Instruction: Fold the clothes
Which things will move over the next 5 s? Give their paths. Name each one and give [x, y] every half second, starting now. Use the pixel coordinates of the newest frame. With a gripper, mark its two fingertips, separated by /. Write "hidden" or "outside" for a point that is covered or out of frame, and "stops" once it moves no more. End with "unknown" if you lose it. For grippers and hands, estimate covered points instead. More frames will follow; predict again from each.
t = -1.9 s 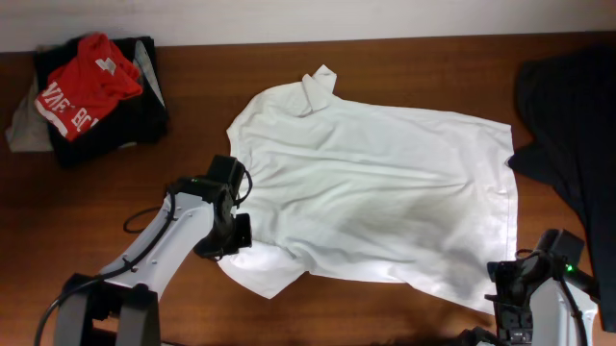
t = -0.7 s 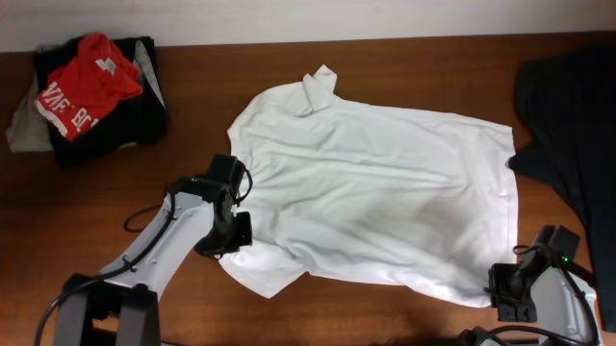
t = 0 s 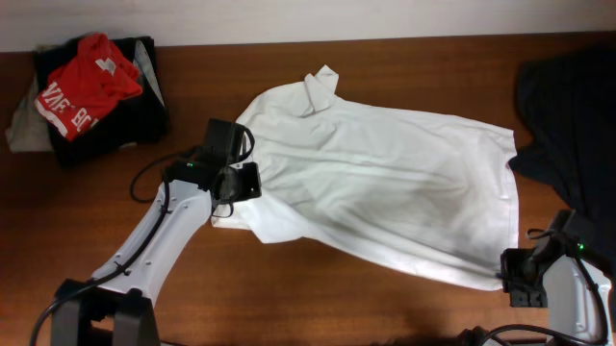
white t-shirt: [377, 178] [376, 167] [372, 162] [372, 161] [371, 160] [371, 161] [371, 161] [362, 160] [359, 159] [357, 158] [354, 158]
robot's left gripper: [245, 185]/[245, 185] [239, 155]/[239, 155] [242, 147]/[242, 147] [236, 143]/[236, 143] [226, 143]/[235, 141] [238, 132]/[244, 132] [262, 175]/[263, 175] [245, 171]/[247, 171] [245, 171]/[247, 171] [245, 168]/[247, 168] [236, 165]/[238, 165]
robot's right gripper: [508, 284]/[508, 284] [508, 264]/[508, 265] [506, 212]/[506, 213] [508, 211]/[509, 211] [505, 196]/[515, 216] [517, 163]/[532, 178] [477, 201]/[491, 215] [480, 193]/[500, 212] [483, 196]/[489, 203] [492, 184]/[493, 185] [500, 188]/[522, 209]

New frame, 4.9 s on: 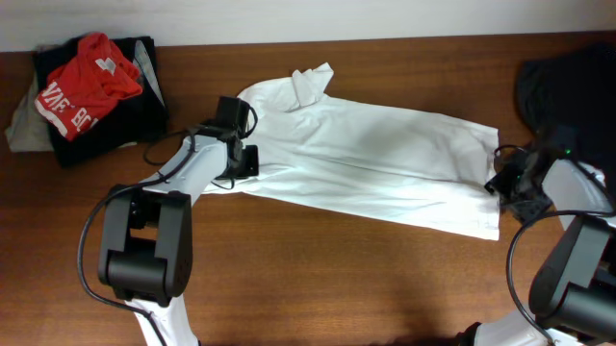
white t-shirt: [354, 158] [353, 158] [350, 158] [337, 165] [333, 169] [333, 169] [333, 169] [333, 169] [334, 170] [337, 173] [339, 175]
robot's left gripper: [239, 169]/[241, 168] [238, 172]/[240, 172] [227, 182]/[227, 182] [206, 203]/[206, 203] [194, 208]/[194, 208] [179, 186]/[201, 177] [181, 188]/[224, 172] [181, 187]/[225, 171] [181, 187]/[225, 171] [181, 187]/[225, 171] [206, 159]/[247, 146]
robot's right gripper: [493, 193]/[516, 215] [448, 195]/[453, 198] [437, 214]/[439, 215] [442, 225]/[442, 225] [469, 244]/[470, 244] [460, 218]/[473, 229] [432, 201]/[454, 215] [429, 213]/[446, 223] [437, 223]/[437, 223] [448, 237]/[448, 237] [485, 261]/[485, 261]

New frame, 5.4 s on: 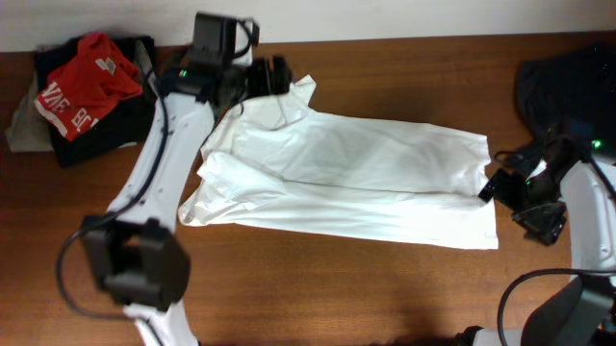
robot's left gripper: [248, 79]/[290, 74] [266, 85]/[302, 80] [279, 92]/[302, 89] [277, 94]/[292, 92] [279, 93]/[286, 92] [279, 93]/[285, 92] [278, 94]/[285, 93] [278, 94]/[285, 93] [278, 94]/[285, 94] [277, 80]/[277, 80] [258, 99]/[258, 99]
robot's right gripper: [482, 203]/[524, 233] [482, 195]/[524, 224] [482, 195]/[524, 225] [482, 193]/[524, 222] [493, 133]/[534, 156] [469, 130]/[500, 147] [456, 129]/[488, 142] [462, 127]/[491, 139] [473, 131]/[479, 134] [484, 115]/[484, 115] [483, 131]/[484, 131]

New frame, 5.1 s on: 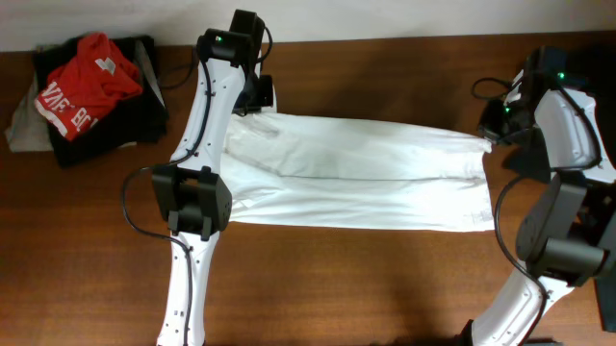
white t-shirt: [344, 173] [343, 183] [342, 191] [338, 199] [335, 202] [333, 202] [331, 202] [327, 202] [321, 201] [316, 201] [315, 201]
robot's left gripper: [256, 109]/[256, 109] [252, 134]/[252, 134] [242, 152]/[242, 152] [225, 185]/[225, 185] [216, 189]/[220, 188] [193, 169]/[237, 168] [215, 161]/[230, 160] [224, 167]/[226, 167] [194, 175]/[196, 175] [186, 202]/[189, 202] [164, 198]/[179, 196]
robot's right gripper: [485, 136]/[486, 136] [483, 168]/[483, 168] [482, 176]/[483, 176] [478, 191]/[478, 191] [464, 195]/[471, 199] [454, 175]/[492, 196] [454, 176]/[492, 197] [454, 176]/[492, 197] [454, 177]/[491, 196] [448, 175]/[485, 194] [443, 175]/[474, 191]

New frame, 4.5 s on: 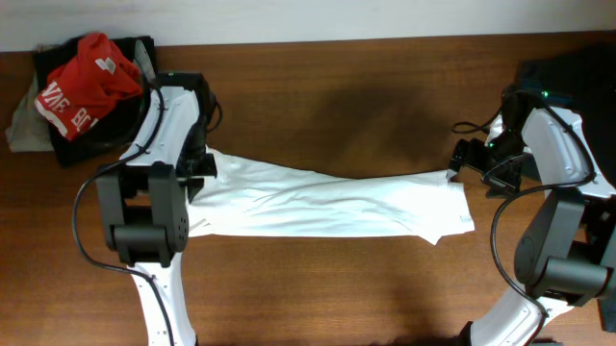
white t-shirt: [316, 201] [315, 201] [312, 201] [309, 201] [290, 204] [277, 206] [282, 204] [312, 198] [302, 198] [296, 198] [296, 198]
robot's left gripper: [186, 202]/[189, 202] [164, 198]/[179, 196] [224, 193]/[224, 193] [210, 204]/[210, 204] [177, 210]/[177, 210] [137, 202]/[179, 179] [138, 201]/[180, 178] [138, 200]/[180, 177] [138, 200]/[180, 177] [138, 200]/[180, 177] [146, 198]/[185, 174]
robot's right gripper: [448, 175]/[485, 194] [443, 175]/[474, 191] [418, 189]/[419, 190] [419, 210]/[419, 211] [451, 188]/[451, 188] [428, 175]/[463, 187] [399, 205]/[414, 211] [467, 174]/[468, 174] [370, 174]/[371, 174] [328, 191]/[336, 190] [375, 155]/[415, 166]

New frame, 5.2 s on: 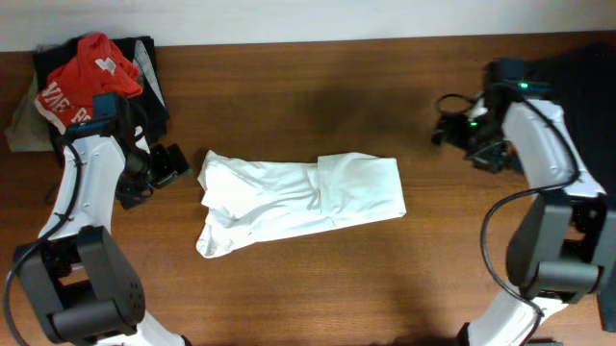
white t-shirt: [296, 198] [296, 198] [296, 198] [298, 198] [303, 197] [287, 191] [255, 182] [289, 188] [312, 193] stops
robot's left gripper: [148, 198]/[187, 173] [156, 191]/[195, 168] [166, 197]/[201, 176] [200, 212]/[228, 192] [237, 207]/[243, 205] [213, 198]/[214, 198] [208, 159]/[208, 159] [299, 184]/[299, 184] [319, 191]/[325, 193] [347, 190]/[363, 195] [329, 171]/[350, 177]
robot's right gripper: [431, 144]/[470, 163] [471, 144]/[509, 169] stops

